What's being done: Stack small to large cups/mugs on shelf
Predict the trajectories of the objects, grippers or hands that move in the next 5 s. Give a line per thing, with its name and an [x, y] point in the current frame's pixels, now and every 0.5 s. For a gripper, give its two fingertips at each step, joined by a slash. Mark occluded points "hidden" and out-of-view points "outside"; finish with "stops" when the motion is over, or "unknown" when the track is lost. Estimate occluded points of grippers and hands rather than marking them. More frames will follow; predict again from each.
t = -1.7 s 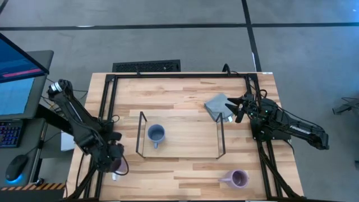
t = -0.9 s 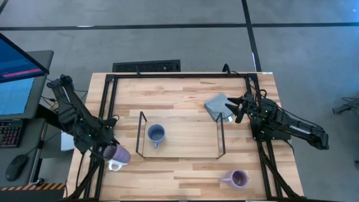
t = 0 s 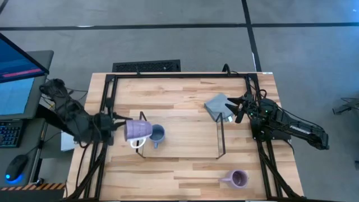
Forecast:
purple mug with white handle: [138, 131] [151, 120] [165, 108] [174, 114] [178, 118] [179, 121] [179, 125] [179, 129] [178, 134] stops
robot's left gripper: [133, 120]/[133, 120] [141, 106]/[141, 106] [161, 97]/[161, 97] [173, 102]/[173, 102] [178, 108]/[178, 108] [179, 115]/[179, 115] [182, 117]/[182, 117] [181, 121]/[181, 121] [181, 127]/[181, 127] stops

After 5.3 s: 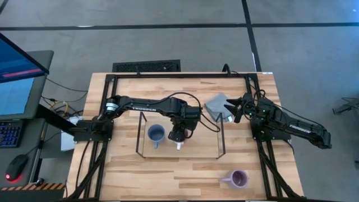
robot's left gripper: [184, 128]/[184, 128] [184, 128]/[184, 128] [185, 127]/[183, 130] [184, 127]/[183, 130] [182, 127]/[181, 131] [184, 116]/[183, 119] [180, 92]/[179, 97] [162, 88]/[161, 93] [152, 99]/[152, 103] [144, 103]/[145, 106] [138, 107]/[138, 111]

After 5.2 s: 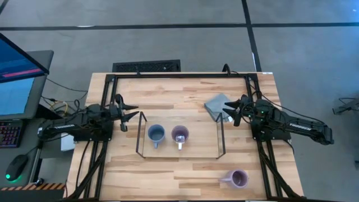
robot's right gripper: [223, 109]/[225, 103] [223, 109]/[225, 103] [229, 102]/[229, 97] [231, 100]/[231, 95] [235, 100]/[236, 95] [242, 105]/[244, 102] [241, 115]/[246, 114] [241, 116]/[247, 114] [243, 138]/[250, 135] [246, 155]/[253, 152] [242, 173]/[249, 169]

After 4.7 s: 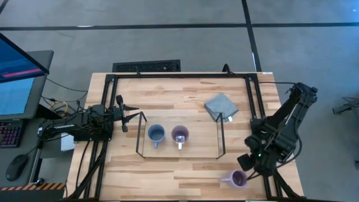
lavender mug: [237, 179] [237, 179] [237, 179] [237, 179] [237, 179] [236, 179] [234, 175] [238, 173] [234, 174] [226, 176] [218, 176]
robot's right gripper: [244, 162]/[251, 158] [244, 177]/[252, 174] [244, 180]/[252, 177] [242, 176]/[250, 173] [241, 177]/[248, 174] [245, 176]/[247, 175] [242, 170]/[243, 169] [245, 166]/[246, 165] [250, 163]/[251, 162] [242, 163]/[242, 161] [223, 167]/[223, 166]

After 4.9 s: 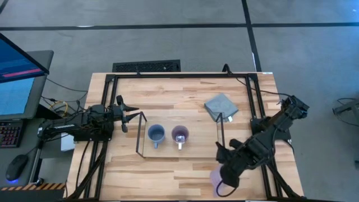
lavender mug: [220, 178] [210, 167] [203, 153] [202, 137] stops
robot's right gripper: [226, 168]/[226, 166] [211, 159]/[211, 157] [203, 140]/[203, 139] [205, 127]/[205, 126] [205, 128]/[205, 126] [202, 125]/[202, 124] [204, 127]/[204, 125] stops

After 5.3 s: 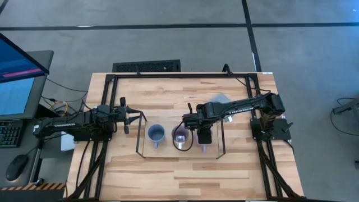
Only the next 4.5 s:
robot's left gripper: [142, 112]/[142, 116] [142, 112]/[142, 116] [142, 112]/[142, 116] [142, 112]/[142, 115] [141, 112]/[141, 116] [138, 111]/[138, 115] [137, 107]/[138, 111] [133, 97]/[135, 100] stops
robot's right gripper: [202, 130]/[201, 125] [204, 131]/[203, 123] [202, 131]/[202, 122] [200, 124]/[200, 114] [219, 109]/[220, 98] [227, 113]/[229, 103] [229, 107]/[231, 98] [235, 87]/[241, 81] [234, 87]/[239, 80] [238, 88]/[243, 81]

